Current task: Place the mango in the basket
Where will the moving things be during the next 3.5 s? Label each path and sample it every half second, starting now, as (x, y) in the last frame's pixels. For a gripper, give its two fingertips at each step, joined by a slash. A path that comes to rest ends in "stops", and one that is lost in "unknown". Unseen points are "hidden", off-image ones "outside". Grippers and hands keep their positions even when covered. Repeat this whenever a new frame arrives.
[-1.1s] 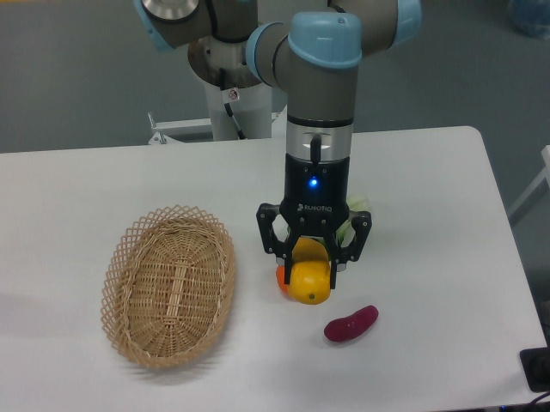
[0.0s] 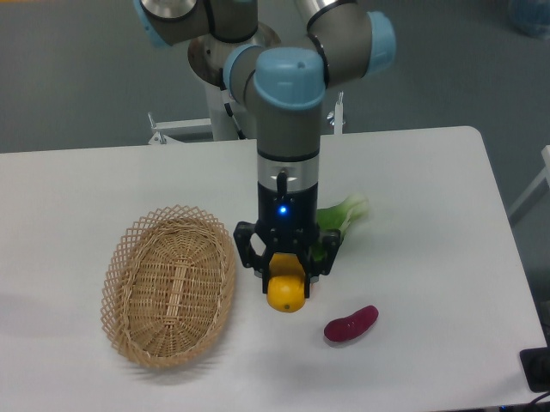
yellow mango: (286, 281) (244, 283) (192, 282) (166, 274) (161, 276) (157, 277) stops
gripper: (303, 293)/(271, 290) (264, 293)/(235, 291) (204, 291)/(178, 286) (171, 292)/(148, 284) (159, 293)/(137, 284) (172, 295)/(132, 279) (204, 305)/(158, 292) (316, 273)/(266, 258)

